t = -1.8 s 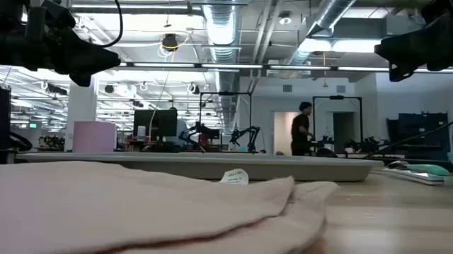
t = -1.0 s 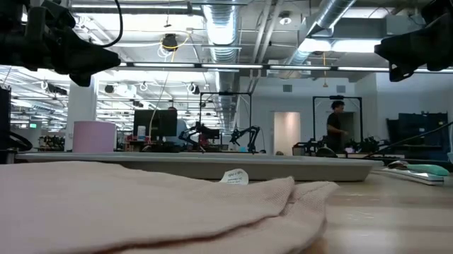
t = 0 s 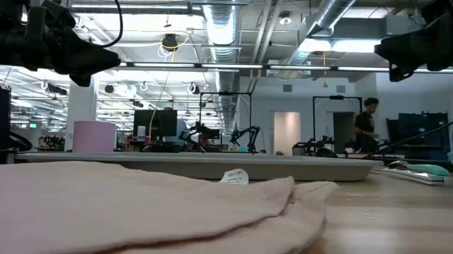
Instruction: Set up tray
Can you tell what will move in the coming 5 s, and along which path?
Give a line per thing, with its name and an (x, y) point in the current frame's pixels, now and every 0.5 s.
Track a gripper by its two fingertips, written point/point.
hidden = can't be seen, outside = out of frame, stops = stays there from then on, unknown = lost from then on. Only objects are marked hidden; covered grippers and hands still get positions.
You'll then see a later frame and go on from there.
robot's left gripper: (120, 62)/(118, 59) (120, 62)/(118, 59) (120, 62)/(118, 59) (120, 62)/(118, 59) (120, 62)/(118, 59) (120, 62)/(118, 59) (118, 57)/(115, 52) (118, 73)/(120, 70) (119, 72)/(120, 69) (121, 64)/(120, 61) (120, 69)/(121, 66)
robot's right gripper: (381, 46)/(375, 50) (381, 46)/(375, 50) (381, 46)/(375, 50) (381, 46)/(375, 50) (381, 46)/(375, 50) (381, 46)/(375, 50) (381, 46)/(375, 50) (377, 48)/(372, 52) (374, 35)/(369, 42) (366, 16)/(363, 22) outside/(370, 3)

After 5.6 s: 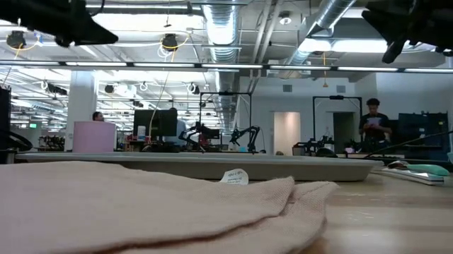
lilac mug: (95, 140) (94, 139) (94, 139) (93, 139) (93, 140) (93, 140) (93, 140) (114, 129) (207, 100) (253, 128) (274, 140)
robot's left gripper: (116, 42)/(119, 41) (112, 59)/(116, 59) (110, 104)/(116, 104) (107, 128)/(113, 129) (102, 128)/(107, 130) (103, 129)/(106, 130) (100, 139)/(101, 140) (121, 131)/(121, 131) (211, 98)/(211, 98) (265, 132)/(265, 132) (275, 142)/(275, 142)
robot's right gripper: (366, 7)/(362, 13) (358, 16)/(356, 22) (360, 11)/(358, 17) (358, 17)/(355, 23) stops

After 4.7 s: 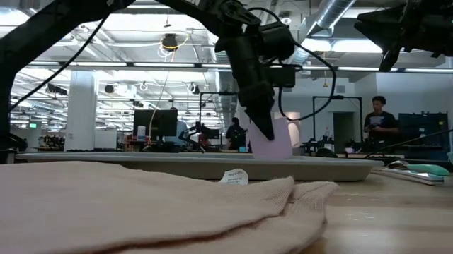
robot's left gripper: (274, 139)/(274, 139) (276, 142)/(275, 142) (273, 139)/(272, 142) (278, 108)/(277, 112) (236, 88)/(234, 89) (217, 59)/(217, 59) (155, 50)/(155, 50) (60, 80)/(58, 80) (73, 82)/(72, 82) (86, 77)/(86, 77) (100, 74)/(100, 74)
robot's right gripper: (357, 18)/(355, 24) (357, 18)/(355, 24) (357, 18)/(355, 24) (358, 17)/(355, 23) (358, 17)/(355, 23) (358, 17)/(355, 23) (358, 17)/(355, 23) (358, 17)/(355, 23) (358, 16)/(355, 23) (355, 23)/(353, 29) outside/(347, 5)

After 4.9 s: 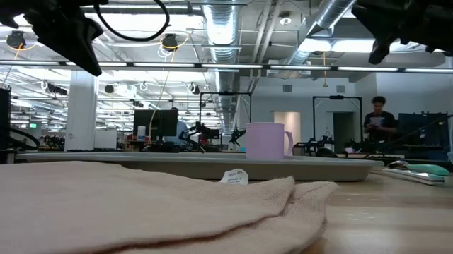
teal plate: hidden hidden hidden hidden hidden (440, 148) (410, 111) (380, 75) (336, 76) (281, 102) (227, 129)
robot's right gripper: (356, 2)/(352, 9) outside/(316, 1) (401, 82)/(399, 87) outside/(442, 119) outside outside outside (387, 135)/(386, 135) (266, 88)/(266, 89) (262, 137)/(262, 137) (263, 140)/(264, 140)

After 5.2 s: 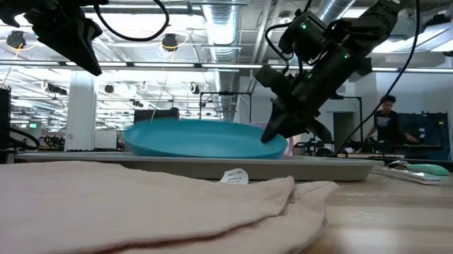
lilac mug: (268, 143) (268, 143) (268, 143) (268, 143) (268, 143) (272, 143) (279, 143) stops
teal plate: (205, 140) (199, 149) (195, 151) (194, 152) (194, 152) (194, 152) (194, 152) (197, 152) (201, 152) (206, 152) (236, 152)
robot's right gripper: (263, 141)/(265, 143) (262, 141)/(267, 146) (261, 132)/(268, 141) (243, 91)/(246, 98) (230, 115)/(231, 115) (239, 135)/(240, 135) (268, 138)/(268, 138) (232, 122)/(232, 122) (246, 153)/(246, 153) (273, 156)/(273, 155) (311, 151)/(311, 151)

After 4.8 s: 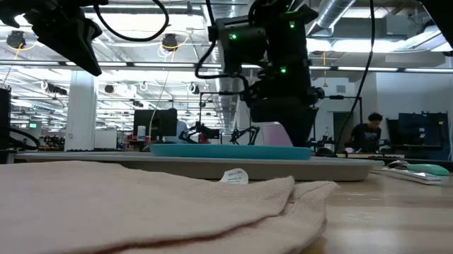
teal plate: (230, 152) (244, 152) stops
magenta bowl: hidden hidden hidden hidden hidden hidden hidden (175, 40) (216, 88) (238, 122) (235, 123)
robot's left gripper: (100, 75)/(100, 75) (100, 75)/(99, 75) (99, 74)/(98, 74) (43, 78)/(33, 73) (0, 103)/outside outside outside (123, 47)/(123, 47) (222, 112)/(222, 112) (233, 125)/(233, 125) (234, 124)/(233, 125)
robot's right gripper: (302, 153)/(302, 153) (316, 149)/(316, 149) (285, 80)/(285, 80) (284, 49)/(284, 49) (297, 52)/(297, 52) (328, 68)/(328, 68) (345, 102)/(345, 102) (341, 98)/(341, 98) (350, 101)/(350, 101) (357, 104)/(357, 104) (357, 104)/(357, 104)

